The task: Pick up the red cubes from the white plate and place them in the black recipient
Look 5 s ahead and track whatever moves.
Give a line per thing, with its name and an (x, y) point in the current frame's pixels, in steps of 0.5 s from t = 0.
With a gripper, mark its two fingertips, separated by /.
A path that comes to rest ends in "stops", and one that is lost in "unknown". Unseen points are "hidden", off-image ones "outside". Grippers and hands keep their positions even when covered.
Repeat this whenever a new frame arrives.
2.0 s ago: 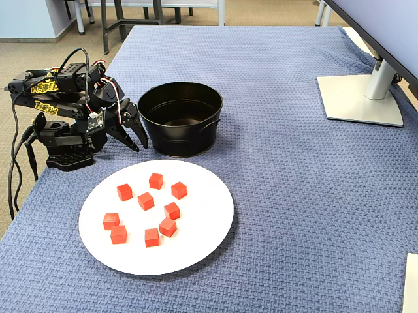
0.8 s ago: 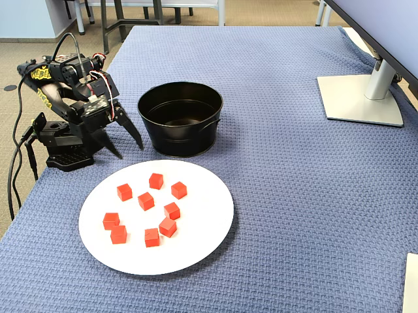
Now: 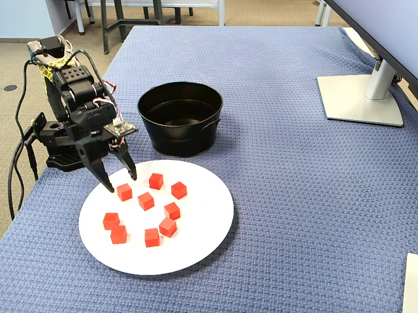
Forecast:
red cube: (125, 192) (125, 192) (124, 194) (137, 141) (164, 96) (173, 120) stops
gripper: (116, 194)/(129, 187) (118, 203)/(131, 195) (122, 200)/(124, 199) (124, 133)/(126, 132) (162, 101)/(166, 98) (152, 133)/(172, 121) (145, 172)/(164, 172) (148, 173)/(163, 175) (147, 178)/(162, 179) (146, 183)/(156, 184) (146, 184)/(152, 184)

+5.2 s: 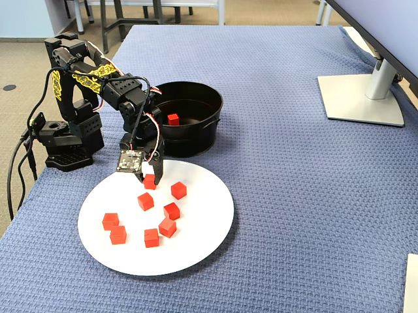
red cube: (150, 181) (155, 123) (179, 116) (185, 118) stops
red cube: (146, 201) (146, 201) (146, 201) (146, 201) (146, 201) (146, 201) (151, 164) (156, 128) (161, 91) hidden hidden
gripper: (146, 184)/(149, 184) (148, 133)/(150, 132) (167, 88)/(185, 80) (144, 156)/(171, 146) (136, 190)/(160, 178) (134, 206)/(155, 196) (137, 210)/(146, 206) (142, 175)/(145, 174) (158, 95)/(160, 94) (162, 124)/(185, 110) (158, 188)/(180, 175)

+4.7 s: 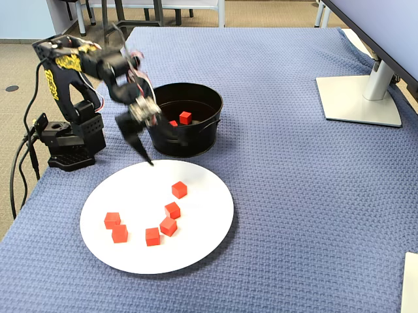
red cube: (172, 125) (172, 125) (172, 125) (172, 125) (172, 125) (175, 125) (179, 125) stops
red cube: (179, 190) (179, 190) (177, 191) (169, 169) (162, 147) hidden hidden hidden hidden hidden hidden
gripper: (155, 164)/(180, 152) (160, 199)/(179, 188) (169, 200)/(183, 192) (173, 196)/(178, 193) (159, 164)/(162, 163) (160, 84)/(167, 78) (164, 126)/(187, 112) (144, 190)/(167, 181) (151, 222)/(173, 213) (162, 217)/(182, 208) (167, 209)/(185, 200)

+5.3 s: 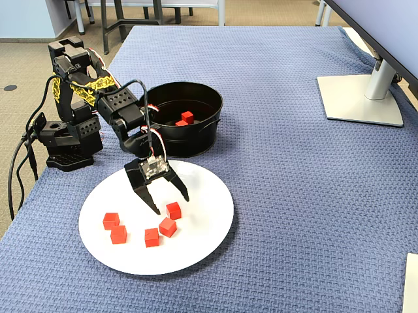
red cube: (174, 211) (174, 211) (175, 179) (176, 147) (176, 121) hidden hidden hidden hidden hidden hidden
gripper: (163, 215)/(182, 207) (165, 219)/(181, 212) (162, 204)/(165, 203) (159, 121)/(161, 119) (168, 108)/(191, 91) (144, 171)/(175, 155) (142, 214)/(170, 203) (146, 230)/(171, 222) (149, 232)/(173, 223) (142, 235)/(166, 227) (141, 245)/(164, 238)

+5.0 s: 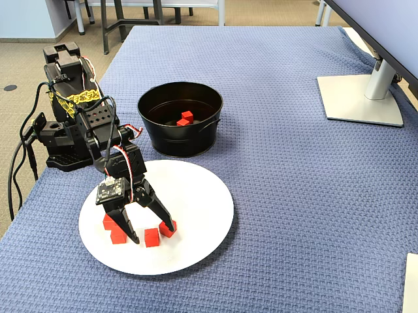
red cube: (152, 237) (152, 237) (152, 237) (152, 237) (150, 236) (146, 225) (144, 170) (168, 113) (175, 117) (178, 127) (178, 127)
gripper: (141, 245)/(164, 238) (137, 253)/(158, 248) (137, 254)/(157, 248) (144, 248)/(161, 242) (146, 246)/(159, 241) (145, 238)/(148, 237) (140, 174)/(143, 173) (169, 110)/(171, 109) (165, 107)/(185, 90) (169, 167)/(194, 151) (156, 203)/(179, 196)

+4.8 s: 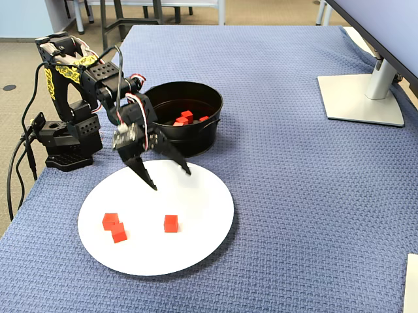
red cube: (171, 223) (171, 223) (171, 223) (171, 223) (171, 223) (172, 223) (172, 224) (166, 218) (163, 183) (170, 139) (170, 126)
gripper: (160, 191)/(183, 182) (155, 226)/(177, 214) (155, 235)/(177, 223) (161, 240)/(181, 228) (165, 240)/(180, 231) (165, 231)/(174, 225) (169, 235)/(177, 230) (168, 233)/(170, 232) (156, 202)/(158, 201) (179, 121)/(181, 119) (174, 96)/(190, 81)

